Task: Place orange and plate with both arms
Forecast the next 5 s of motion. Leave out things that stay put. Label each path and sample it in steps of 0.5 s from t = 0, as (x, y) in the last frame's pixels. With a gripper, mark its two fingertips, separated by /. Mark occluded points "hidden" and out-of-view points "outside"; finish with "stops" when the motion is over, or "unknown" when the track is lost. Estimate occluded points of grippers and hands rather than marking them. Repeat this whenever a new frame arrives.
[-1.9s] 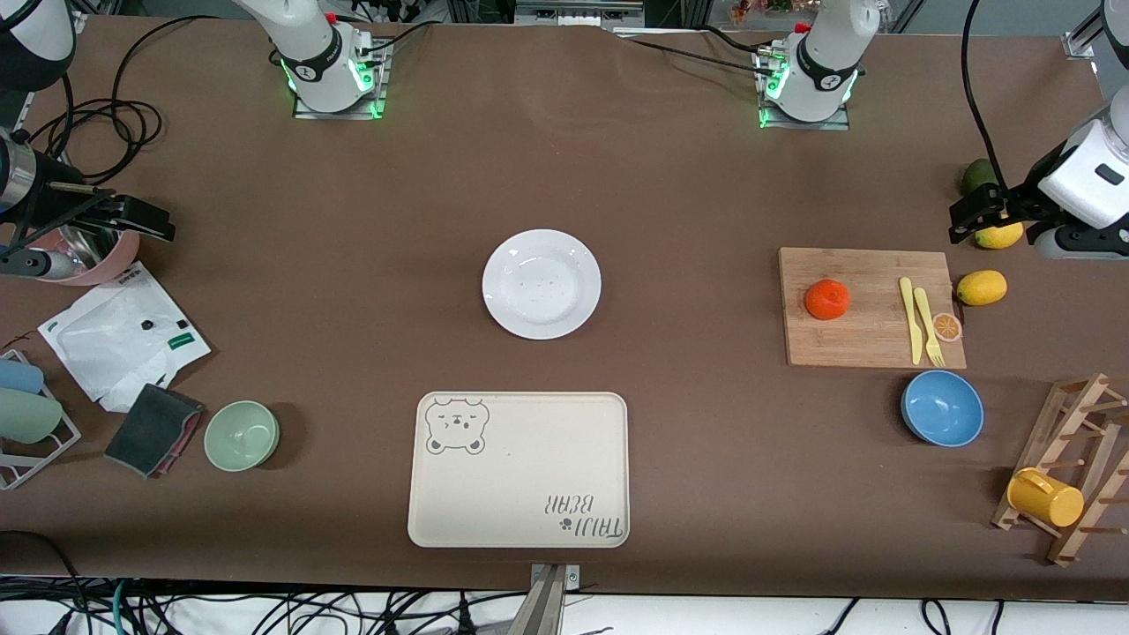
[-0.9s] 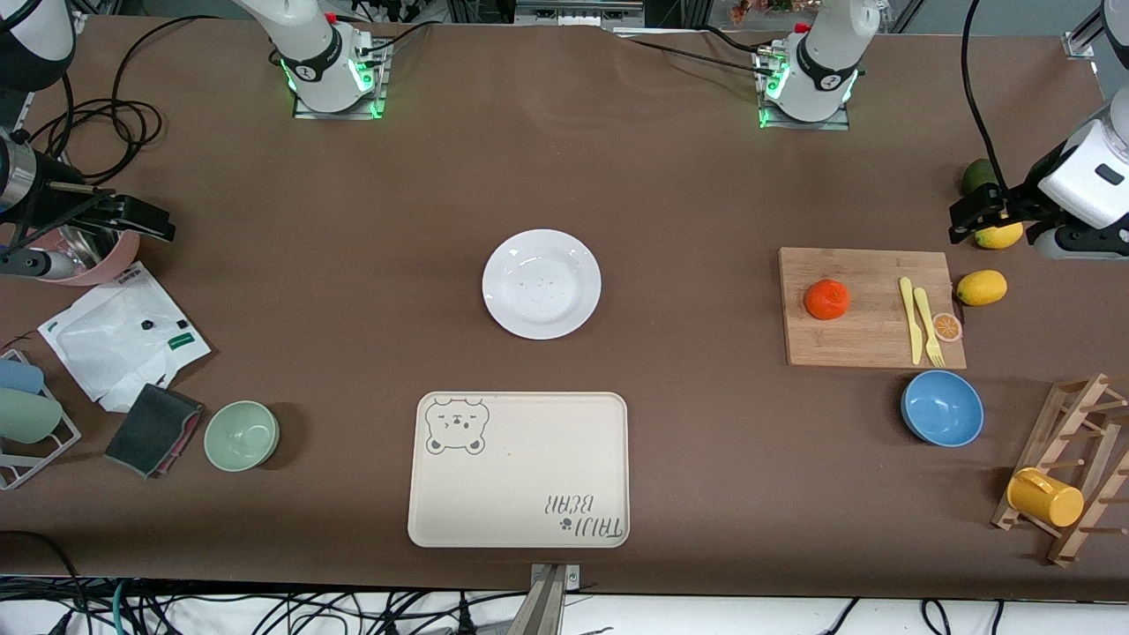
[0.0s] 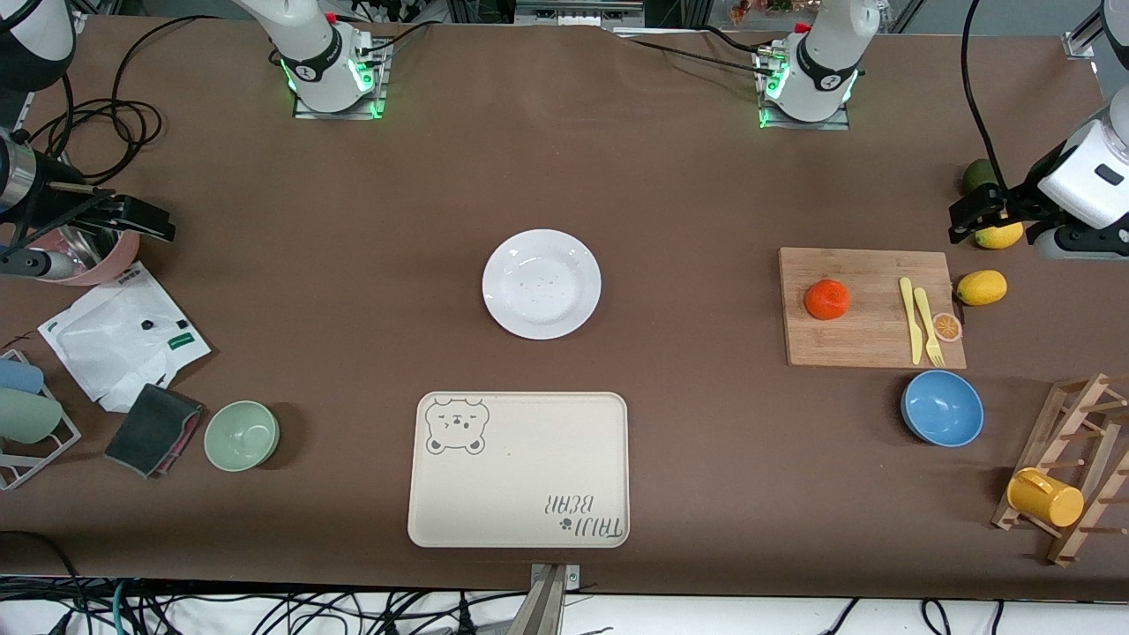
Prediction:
orange: (826, 300) (826, 300) (826, 300) (826, 300) (826, 301) (827, 301) (804, 307) (713, 309) (601, 293) (552, 293) (552, 295)
robot's left gripper: (954, 236)/(1026, 237) (903, 250)/(967, 254) (833, 278)/(884, 283) (815, 288)/(862, 292) (808, 296)/(854, 302) (812, 303)/(848, 308) (791, 313)/(829, 314) (700, 320)/(738, 311) (583, 303)/(617, 286) (539, 298)/(569, 280) (561, 307)/(601, 282)
robot's right gripper: (103, 227)/(169, 234) (103, 227)/(169, 234) (103, 227)/(169, 234) (103, 227)/(169, 234) (103, 227)/(169, 234) (103, 227)/(169, 234) (103, 227)/(168, 234) (103, 227)/(168, 234) (103, 227)/(168, 234) (102, 227)/(167, 234) (153, 249)/(214, 247)

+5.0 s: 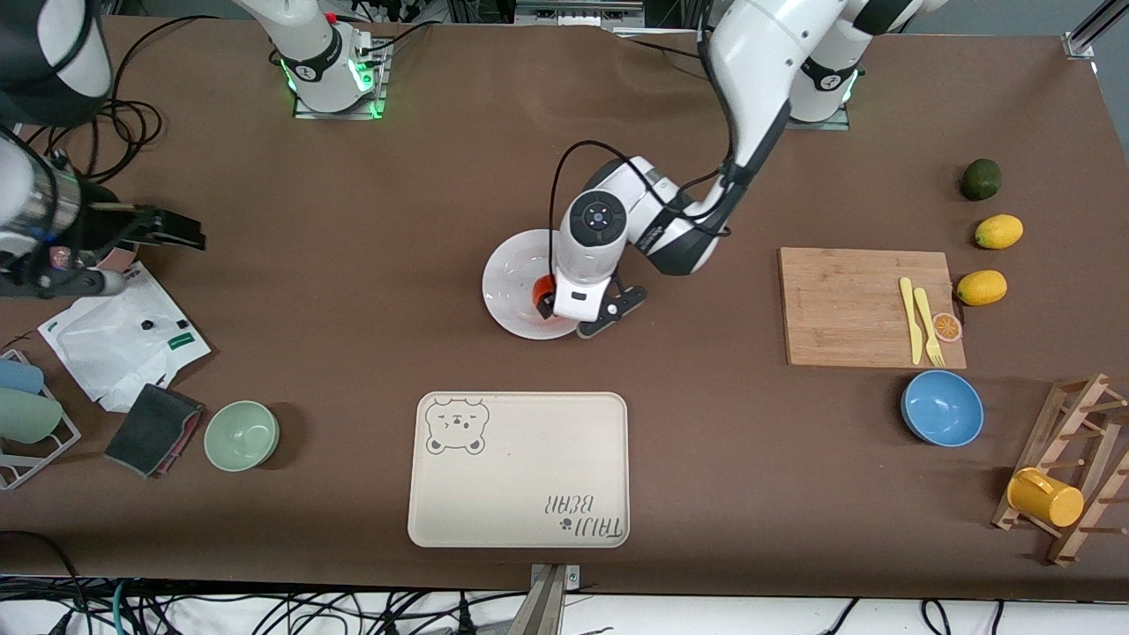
robot's left gripper: (556, 308)/(595, 284) (656, 314)/(707, 297) (775, 338)/(831, 334) (823, 334)/(881, 335) (861, 331)/(921, 335) (904, 302)/(969, 306) (917, 272)/(984, 279) (909, 243)/(974, 250) stops
robot's right gripper: (141, 245)/(204, 244) (282, 294)/(330, 289) (377, 299)/(416, 297) (434, 272)/(468, 274) (449, 272)/(480, 265) (452, 270)/(481, 259) (463, 273)/(490, 264) (469, 275)/(491, 264) (471, 278)/(492, 267) (478, 283)/(498, 272) (489, 284)/(503, 275)

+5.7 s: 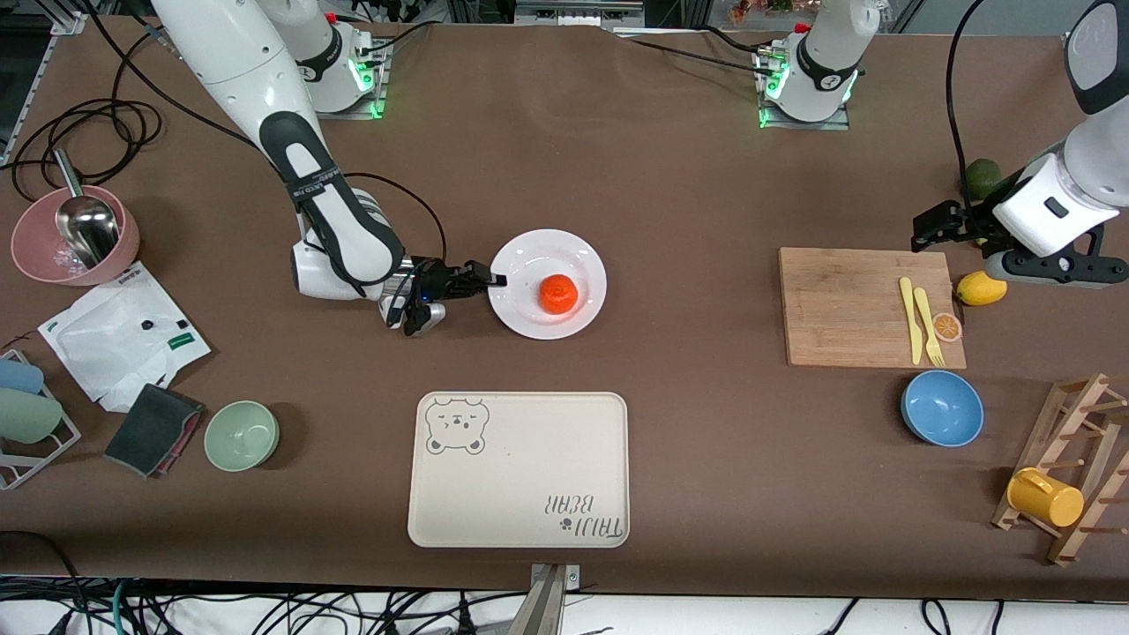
orange: (558, 295) (563, 295) (561, 301) (554, 334) (548, 367) (521, 432) (499, 483) (498, 500) (503, 497) (509, 488) (511, 484)
white plate: (547, 284) (552, 284) (550, 291) (544, 322) (538, 353) (514, 415) (496, 465) (494, 482) (499, 481) (504, 471) (506, 468)
robot's right gripper: (499, 285)/(505, 280) (505, 287)/(506, 286) (503, 291)/(504, 291) (503, 303)/(504, 302) (494, 337)/(494, 337) (464, 398)/(465, 398) (449, 441)/(450, 441) (449, 456)/(450, 457) (458, 452)/(458, 452) (458, 446)/(459, 446) (461, 443)/(461, 444)

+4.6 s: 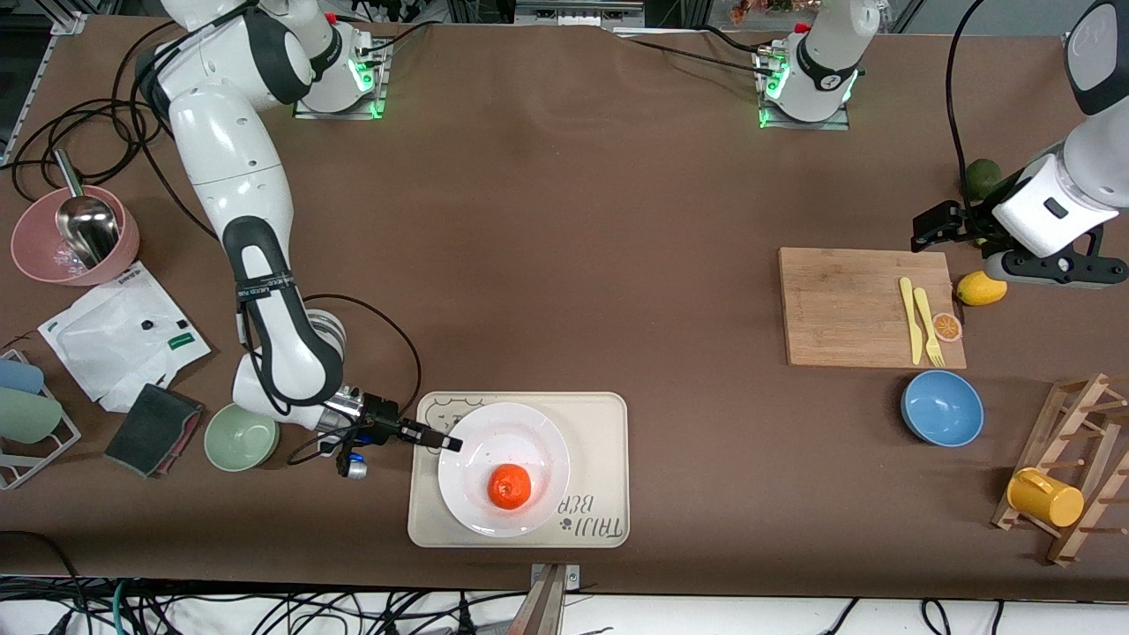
robot's left gripper: (916, 245)/(981, 251) (916, 245)/(981, 251) (916, 245)/(981, 251) (916, 245)/(981, 251) (917, 245)/(982, 251) (917, 245)/(982, 251) (917, 245)/(982, 251) (917, 245)/(982, 251) (933, 246)/(1002, 253) (946, 245)/(1018, 251) (949, 245)/(1021, 251)
robot's right gripper: (459, 445)/(460, 445) (461, 443)/(462, 444) (451, 441)/(463, 446) (440, 440)/(457, 445) (438, 442)/(456, 446) (435, 441)/(457, 442) (433, 432)/(465, 426) (394, 418)/(434, 401) (318, 401)/(364, 381) (270, 373)/(323, 356) (234, 318)/(294, 308)

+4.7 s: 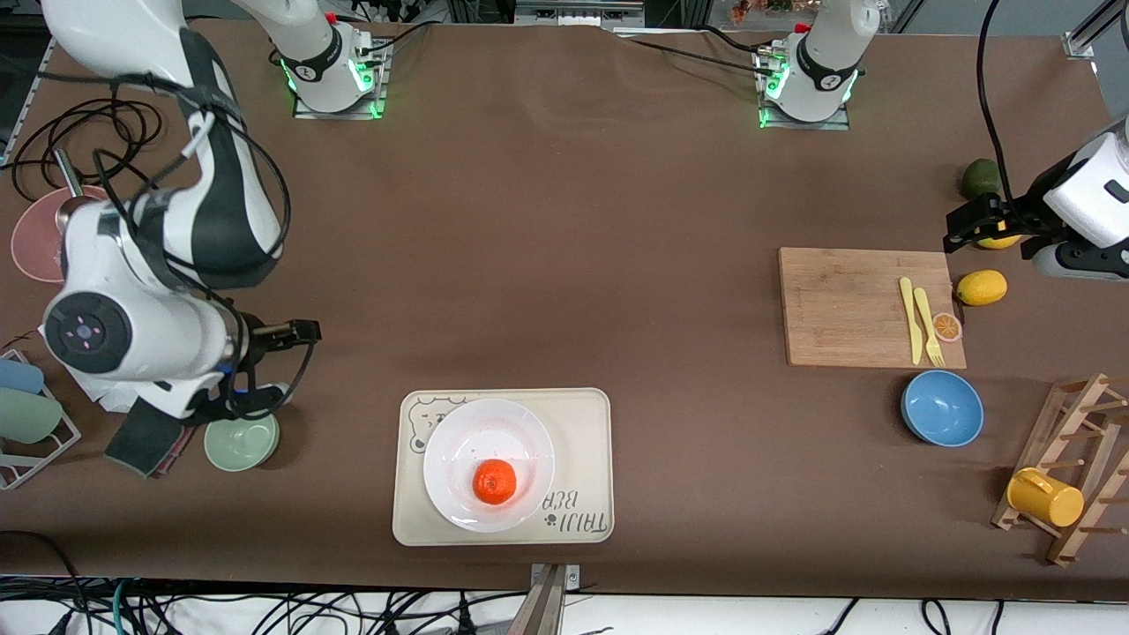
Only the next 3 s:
robot's right gripper: (252, 350)/(309, 337) (204, 288)/(265, 281) (118, 200)/(183, 199) (101, 196)/(166, 196) (89, 206)/(157, 207) (95, 217)/(162, 217) (94, 217)/(162, 218)

